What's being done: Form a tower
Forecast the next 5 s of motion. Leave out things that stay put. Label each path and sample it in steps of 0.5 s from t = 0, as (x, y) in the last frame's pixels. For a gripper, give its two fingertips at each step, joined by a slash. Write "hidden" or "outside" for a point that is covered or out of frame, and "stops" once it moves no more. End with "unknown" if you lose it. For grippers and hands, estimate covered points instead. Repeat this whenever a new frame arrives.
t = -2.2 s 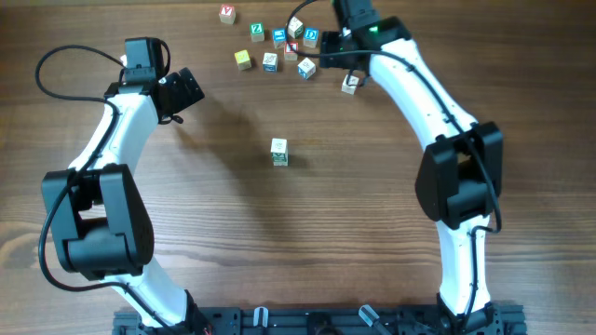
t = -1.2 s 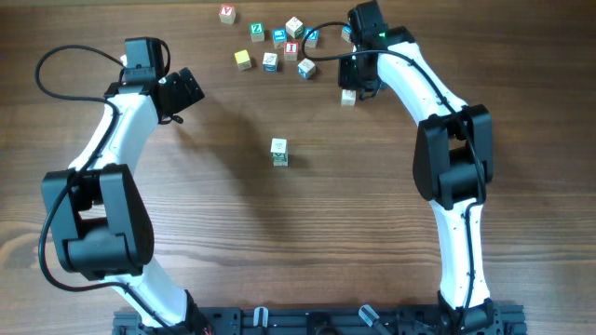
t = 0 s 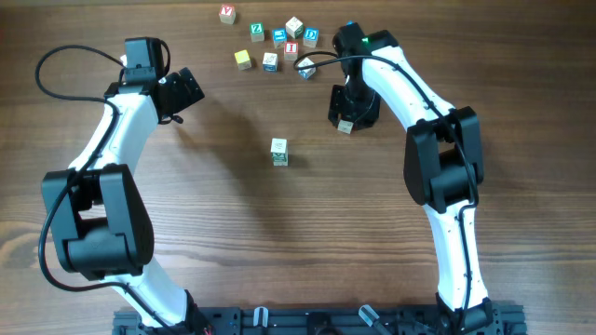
white picture block: (346, 125) (346, 125) (345, 124) (344, 123) (344, 123) (343, 122) (343, 121) (337, 118) (317, 112) hidden hidden
robot's right gripper: (337, 124)/(357, 127) (334, 120)/(359, 125) (337, 121)/(352, 123) (337, 122)/(352, 122) (337, 121)/(351, 121) (338, 123)/(352, 122) (337, 121)/(351, 120) (338, 115)/(349, 114) (294, 121)/(306, 123) (272, 136)/(285, 140) (274, 142)/(286, 145)

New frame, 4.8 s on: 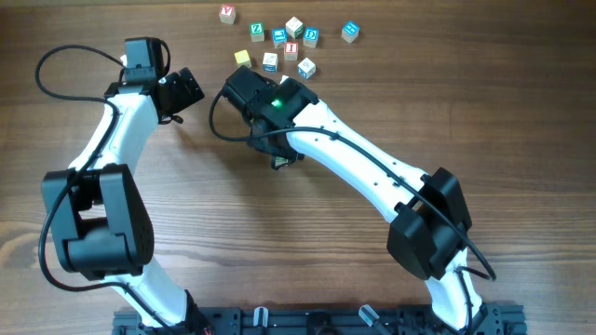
robot's right gripper: (274, 142)/(286, 145) (274, 142)/(286, 145) (270, 143)/(289, 146) (263, 142)/(297, 147) (263, 143)/(296, 148) (262, 147)/(288, 151) (260, 145)/(286, 150) (263, 114)/(300, 115) (285, 55)/(296, 53) (293, 64)/(321, 56) (306, 74)/(321, 70)

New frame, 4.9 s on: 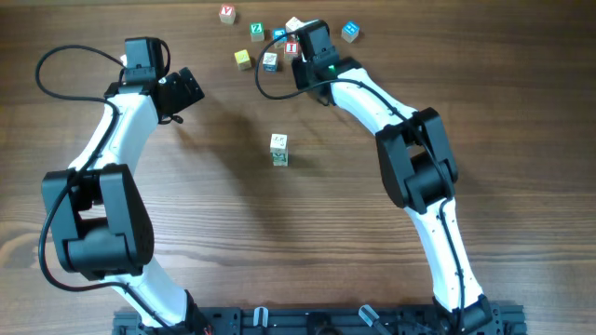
robot's right gripper: (301, 67)/(317, 63) (310, 74)/(339, 64) (302, 71)/(323, 62) (309, 67)/(320, 62) (345, 79)/(355, 75) (346, 121)/(367, 116) (347, 115)/(367, 110) (342, 123)/(361, 118) (343, 121)/(360, 117) (351, 112)/(362, 109) (284, 122)/(298, 121)

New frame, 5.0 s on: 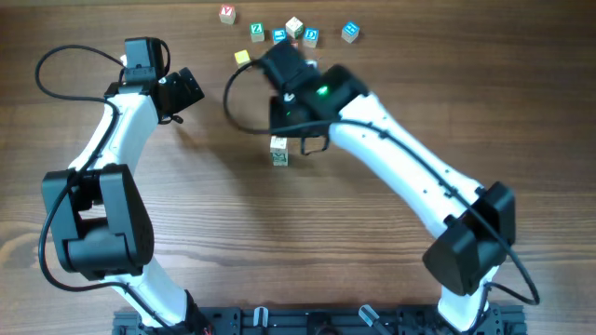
robot's right gripper: (284, 122)/(298, 121) (272, 127)/(285, 129) (274, 131)/(289, 133) (259, 126)/(294, 130) (265, 130)/(289, 132) (268, 133)/(289, 132) (272, 134)/(287, 133) (272, 135)/(288, 135) stops

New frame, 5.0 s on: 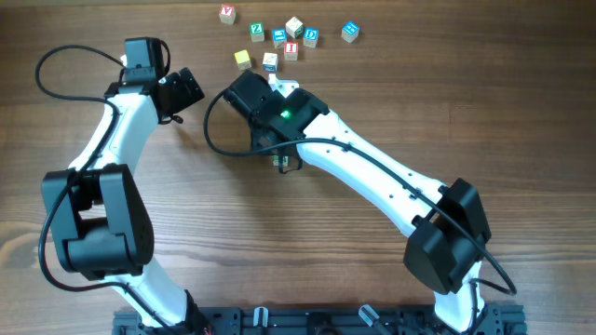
robot's left gripper: (156, 111)/(192, 90) (155, 111)/(192, 90) (155, 111)/(192, 90) (156, 111)/(192, 90) (157, 106)/(193, 85) (213, 65)/(258, 52) (264, 127)/(292, 127) (262, 139)/(302, 142) (271, 143)/(293, 145) (273, 147)/(287, 148) (260, 146)/(299, 149)
robot's right gripper: (271, 138)/(286, 138) (271, 140)/(288, 140) (254, 118)/(290, 120) (405, 48)/(443, 72) (410, 48)/(448, 71) stops

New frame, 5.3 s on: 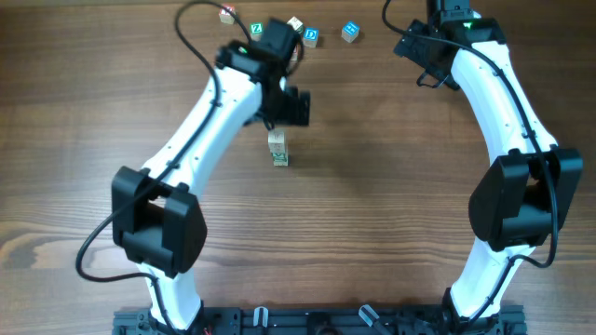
robot's left gripper: (255, 121)/(301, 123) (170, 101)/(214, 85) (170, 101)/(214, 85) (112, 76)/(170, 53) (87, 114)/(151, 94) (104, 119)/(162, 110) (134, 160)/(184, 157) (142, 165)/(190, 164) (161, 181)/(205, 175) (161, 181)/(205, 175) (166, 182)/(209, 176)

